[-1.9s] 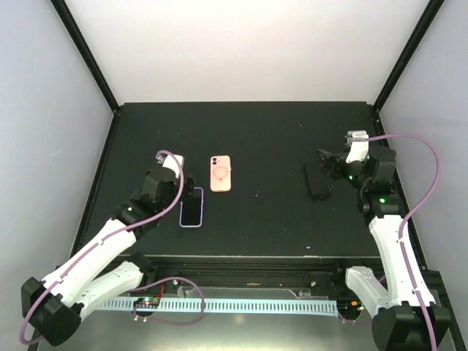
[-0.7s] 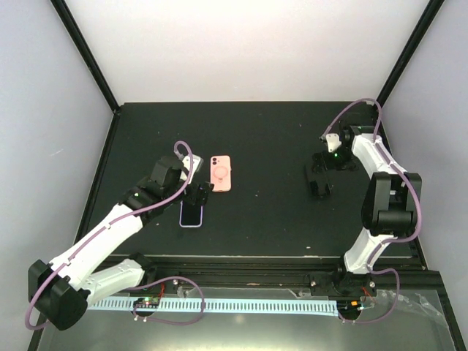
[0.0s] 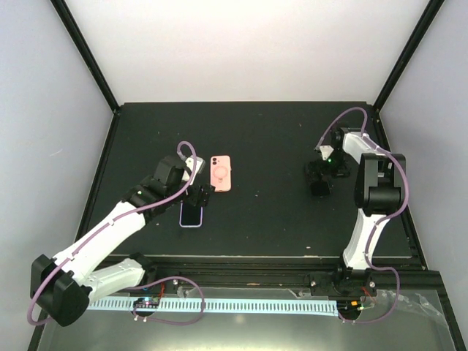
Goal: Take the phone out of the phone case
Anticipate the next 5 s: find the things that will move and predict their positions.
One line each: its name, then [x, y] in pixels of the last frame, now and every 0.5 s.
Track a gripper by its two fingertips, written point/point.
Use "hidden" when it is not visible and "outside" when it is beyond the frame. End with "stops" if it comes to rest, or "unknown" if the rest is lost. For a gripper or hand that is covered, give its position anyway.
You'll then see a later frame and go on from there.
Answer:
black phone case: [317, 181] [301, 179] [284, 182] [281, 182] [281, 182] [281, 182] [281, 182] [281, 182] [279, 183] [270, 189] [268, 190]
silver phone with dark screen: [317, 181] [301, 179] [284, 182] [281, 182] [281, 182] [281, 182] [281, 182] [281, 182] [279, 183] [270, 189] [268, 190]
right gripper: [306, 169]/[322, 178] [288, 170]/[306, 178] [274, 179]/[293, 185] [266, 171]/[283, 179] [269, 170]/[286, 179] [267, 169]/[284, 178] [265, 171]/[282, 180] [267, 170]/[285, 180] [267, 171]/[284, 178] [254, 180]/[266, 189] [256, 189]/[271, 199]

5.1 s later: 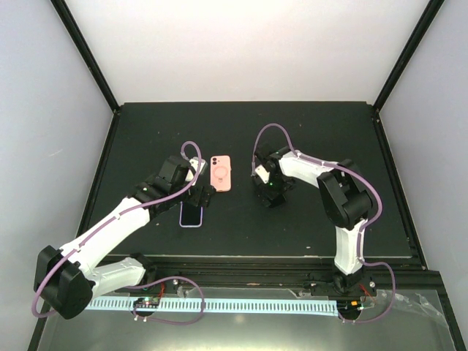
black phone case: [268, 190] [272, 188] [276, 190] [280, 201] [284, 205] [284, 207] [284, 207] [283, 207] [283, 207] [282, 206] [279, 197]
silver phone with dark screen: [268, 190] [272, 188] [276, 190] [280, 201] [284, 205] [284, 207] [284, 207] [283, 207] [283, 207] [282, 206] [279, 197]
left gripper: [216, 188]/[214, 192] [221, 188]/[219, 192] [234, 186]/[232, 189] [244, 184]/[242, 187] [243, 184]/[241, 187] [240, 185]/[238, 188] [239, 187]/[237, 190] [239, 190]/[237, 193] [239, 193]/[237, 196] [240, 199]/[238, 202] [254, 205]/[252, 209]
right gripper: [257, 192]/[273, 201] [264, 191]/[277, 202] [278, 192]/[287, 208] [282, 201]/[292, 216] [282, 203]/[294, 214] [277, 201]/[288, 213] [274, 202]/[285, 214] [275, 203]/[286, 215] [273, 208]/[284, 221] [273, 208]/[284, 220] [277, 206]/[286, 218]

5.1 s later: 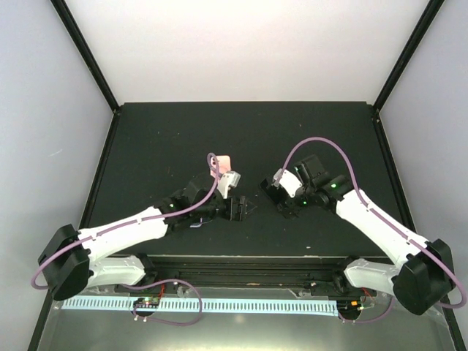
black phone case: [279, 196] [284, 200] [283, 195] [275, 192] [255, 189] [240, 193] [242, 197] [244, 197] [248, 197] [246, 191] [241, 179]
silver phone with dark screen: [279, 196] [284, 200] [283, 195] [275, 192] [255, 189] [240, 193] [242, 197] [244, 197] [248, 197] [246, 191] [241, 179]
left gripper: [257, 206]/[254, 210] [278, 191]/[276, 196] [283, 185]/[280, 191] [275, 183]/[272, 188] [254, 184]/[251, 187] [239, 187]/[237, 190] [240, 190]/[238, 193] [243, 189]/[241, 192] [249, 187]/[246, 190] [246, 181]/[245, 184] [240, 170]/[238, 173]
right gripper: [278, 205]/[287, 217] [282, 209]/[293, 221] [281, 206]/[292, 218] [278, 205]/[285, 215] [270, 205]/[271, 214] [266, 201]/[267, 219] [262, 203]/[261, 217] [262, 211]/[260, 220] [262, 216]/[262, 224] [261, 208]/[261, 215] [259, 190]/[260, 198]

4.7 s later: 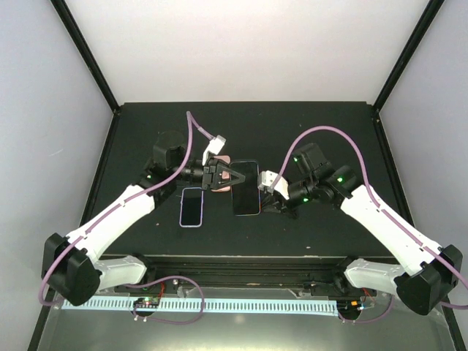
black phone case: [245, 188] [238, 173] [239, 173] [242, 173] [249, 172] [261, 176] [269, 181] [274, 185] [278, 188] stops
silver phone with dark screen: [245, 188] [238, 173] [239, 173] [242, 173] [249, 172] [260, 176] [268, 181] [273, 185] stops
left gripper: [245, 178]/[244, 181] [236, 165]/[235, 168] [237, 164]/[236, 167] [240, 162]/[239, 165] [251, 162]/[249, 165] [253, 171]/[251, 176] [258, 182]/[256, 187] [270, 193]/[268, 199] [277, 192]/[275, 199] [277, 185]/[278, 192] [274, 184]/[278, 188]
right gripper: [260, 204]/[261, 211] [258, 181]/[259, 189] [257, 178]/[258, 186] [257, 176]/[259, 182] [263, 176]/[264, 182] [275, 180]/[276, 186] [283, 181]/[284, 188] [284, 183]/[286, 191] stops

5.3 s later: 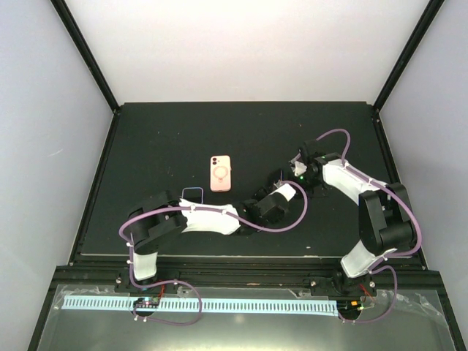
black phone case: [277, 188] [278, 187] [280, 184] [283, 179] [301, 163] [310, 159] [309, 163] stops
silver phone with dark screen: [274, 188] [273, 187] [271, 186] [258, 175] [238, 179] [231, 188] [232, 192] [241, 180] [255, 165] [264, 167] [269, 168]
left gripper: [271, 185]/[276, 188] [269, 187]/[274, 190] [266, 187]/[271, 190] [252, 182]/[256, 185] [230, 190]/[234, 192] [223, 197]/[227, 199] [224, 199]/[229, 201] [235, 187]/[239, 190] [249, 173]/[253, 177] [260, 179]/[263, 183] [266, 179]/[268, 184]
right gripper: [285, 181]/[287, 189] [284, 179]/[286, 187] [283, 179]/[285, 187] [286, 178]/[288, 185] [307, 163]/[309, 170] [317, 156]/[319, 163] [318, 157]/[319, 164] [320, 164]/[322, 172] [322, 173]/[324, 180] [330, 167]/[332, 178] [331, 165]/[333, 177]

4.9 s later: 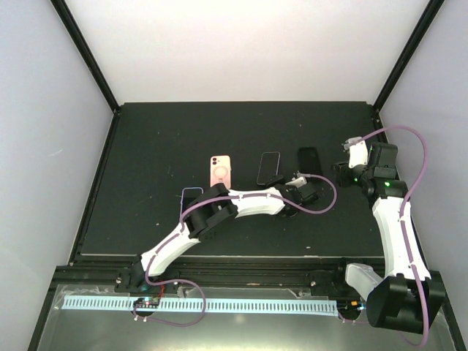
phone in pink case: [220, 173] [220, 173] [220, 173] [220, 173] [220, 173] [220, 173] [231, 176] [239, 172] [250, 163] [259, 158] [262, 156]
left gripper: [268, 181]/[269, 186] [257, 166]/[258, 175] [238, 171]/[237, 182] [225, 169]/[229, 177] [214, 171]/[233, 173] [210, 169]/[232, 170] [239, 170]/[242, 173] [249, 168]/[246, 173] [257, 162]/[255, 167] [264, 157]/[263, 161] [266, 156]/[265, 161]
right gripper: [331, 165]/[333, 177] [331, 166]/[333, 177] [329, 167]/[332, 177] [328, 168]/[331, 179] [326, 169]/[331, 181] [326, 169]/[331, 181] [325, 171]/[329, 183] [314, 163]/[311, 181] [289, 161]/[286, 181] [269, 163]/[268, 184] [262, 162]/[257, 186]

